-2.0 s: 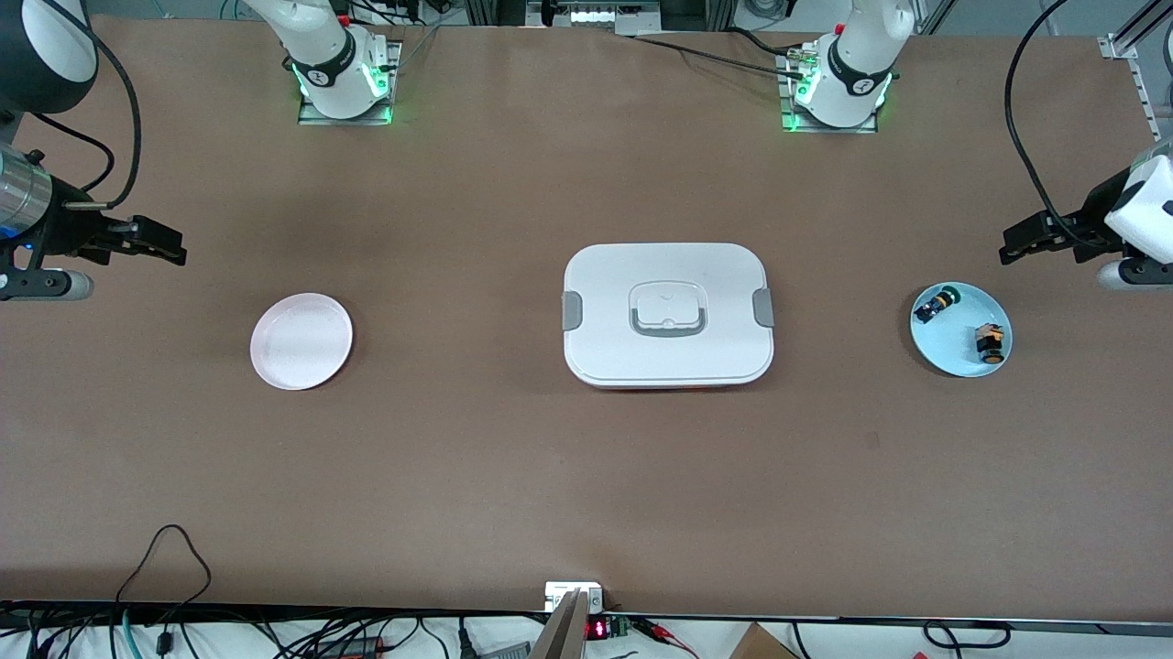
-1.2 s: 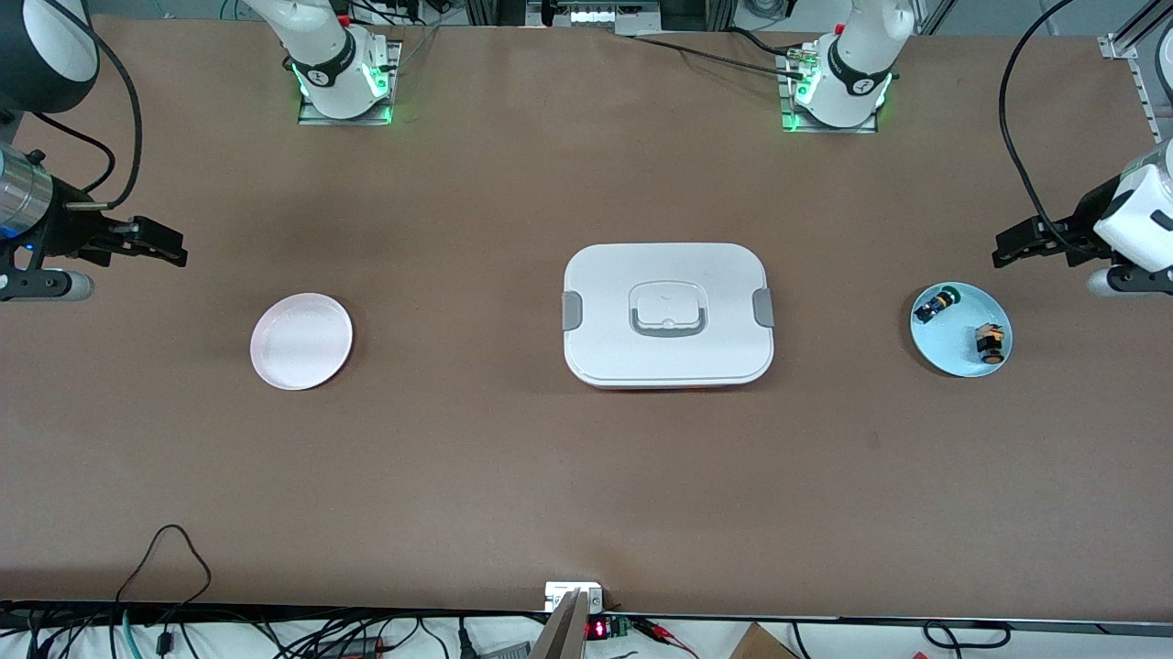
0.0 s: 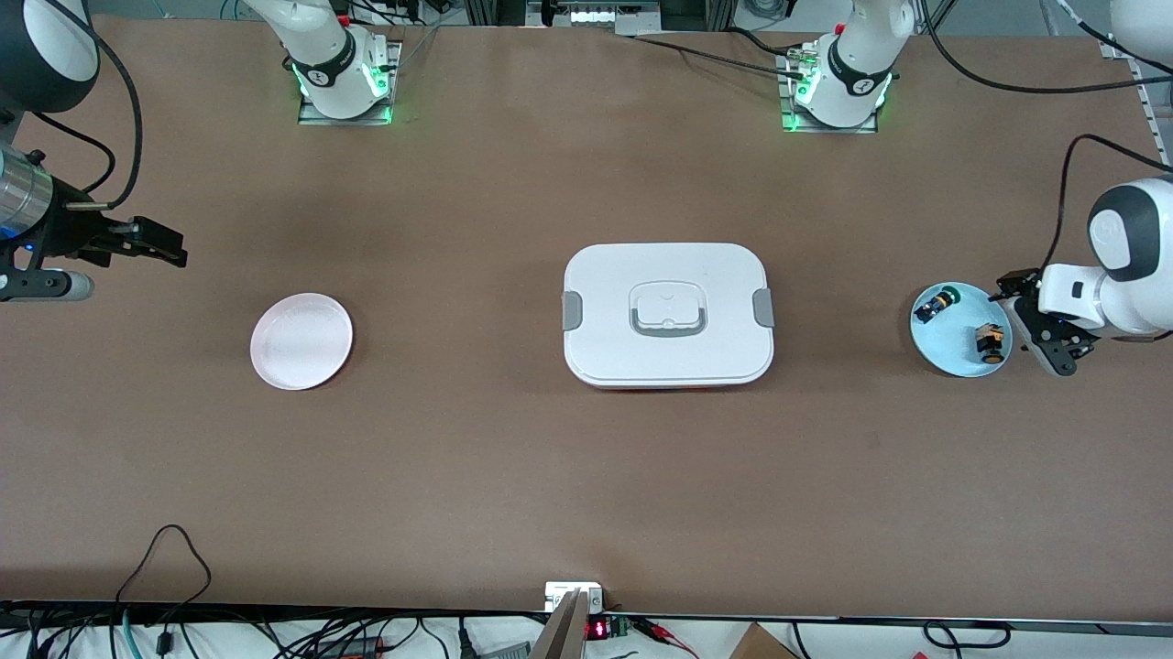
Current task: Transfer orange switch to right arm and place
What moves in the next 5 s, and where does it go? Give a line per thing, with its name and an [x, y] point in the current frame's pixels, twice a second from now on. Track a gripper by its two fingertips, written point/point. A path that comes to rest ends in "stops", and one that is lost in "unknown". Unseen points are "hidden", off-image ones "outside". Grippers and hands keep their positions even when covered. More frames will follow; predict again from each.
orange and black switch: [990, 342] [990, 342] [990, 342] [990, 342] [990, 342] [989, 342] [965, 341] [884, 337] [771, 330] [640, 309] [556, 289]
robot's left gripper: [999, 305]/[1024, 352] [1001, 319]/[1001, 366] [999, 314]/[997, 359] [991, 315]/[990, 360] [987, 317]/[985, 361] [984, 326]/[981, 360] [954, 332]/[955, 367] [867, 318]/[870, 358] [760, 308]/[762, 356] [624, 284]/[628, 339] [536, 263]/[546, 319]
robot's right gripper: [110, 262]/[180, 262] [109, 262]/[179, 262] [105, 262]/[176, 263] [114, 263]/[184, 262] [156, 266]/[219, 262] [190, 272]/[251, 266] [241, 277]/[296, 267] [324, 277]/[362, 266] [426, 267]/[439, 257] [469, 280]/[470, 275] [488, 280]/[488, 280]

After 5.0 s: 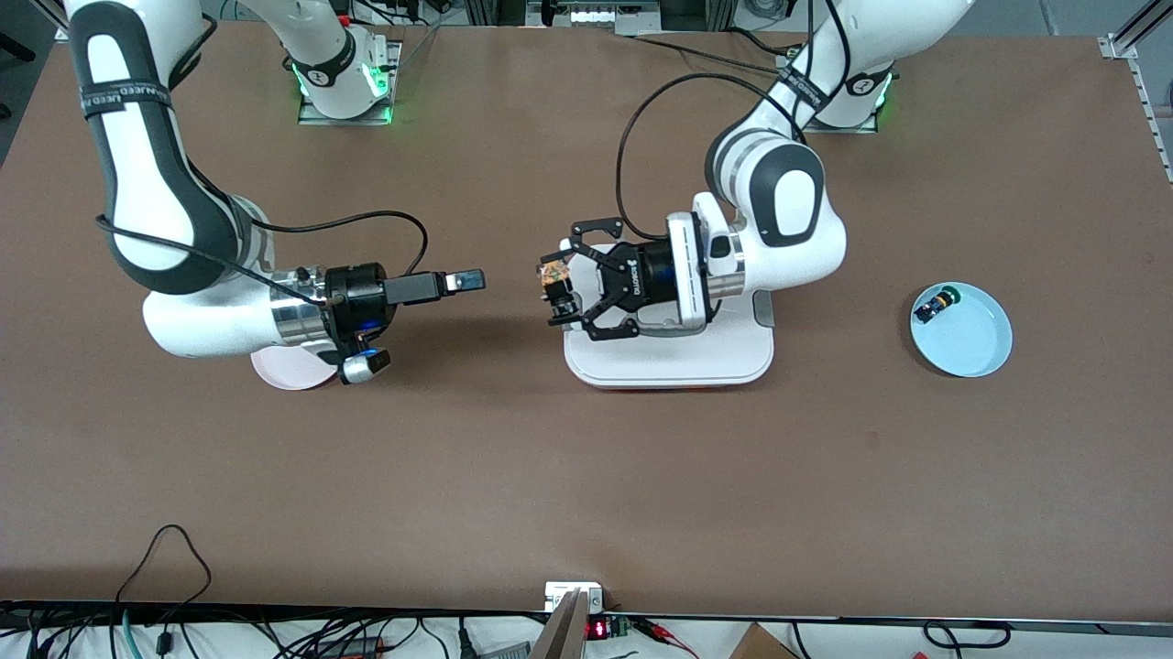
orange and black switch: [557, 289] [534, 284] [531, 284] [531, 284] [530, 284] [529, 284] [514, 294] [456, 308] [395, 308] [326, 321] [288, 344]
robot's left gripper: [539, 264]/[549, 320] [513, 257]/[524, 313] [511, 256]/[522, 313] [511, 257]/[522, 314] [511, 258]/[522, 314] [521, 258]/[536, 330] [662, 358]/[692, 429] [862, 423]/[910, 484] [969, 406]/[1018, 457] [1009, 376]/[1066, 410] [1020, 314]/[1087, 322]
robot's right gripper: [486, 280]/[486, 279] [517, 275]/[516, 278] [532, 267]/[530, 270] [539, 267]/[538, 268] [541, 267]/[540, 268] [540, 268]/[540, 269] [523, 281]/[524, 280] [459, 300]/[464, 295] [395, 304]/[403, 293] [307, 326]/[315, 310] [272, 357]/[275, 340]

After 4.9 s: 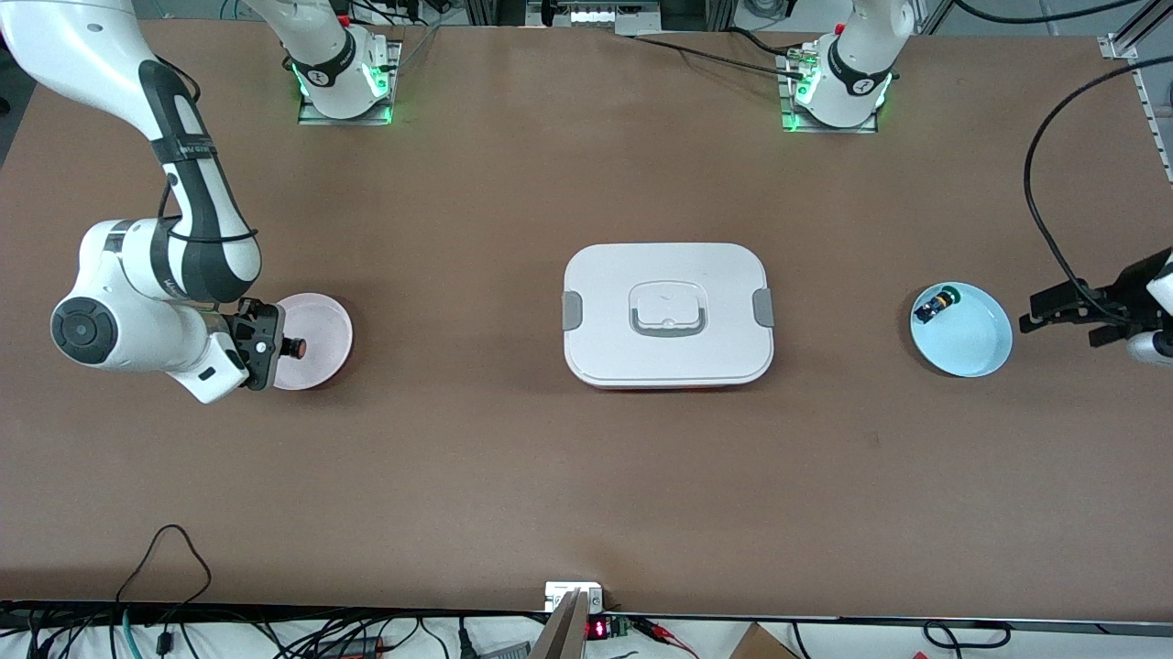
robot's left gripper: [1023, 327]/[1087, 341] [1008, 269]/[1075, 261] [1009, 259]/[1076, 249] stops
robot's right gripper: [272, 355]/[275, 337] [286, 358]/[287, 341] [298, 348]/[299, 332] [286, 363]/[292, 322] [253, 377]/[280, 330] [248, 358]/[295, 325] [240, 309]/[295, 295] [120, 310]/[190, 304] [117, 287]/[190, 288] [92, 272]/[163, 276] [96, 263]/[167, 265]

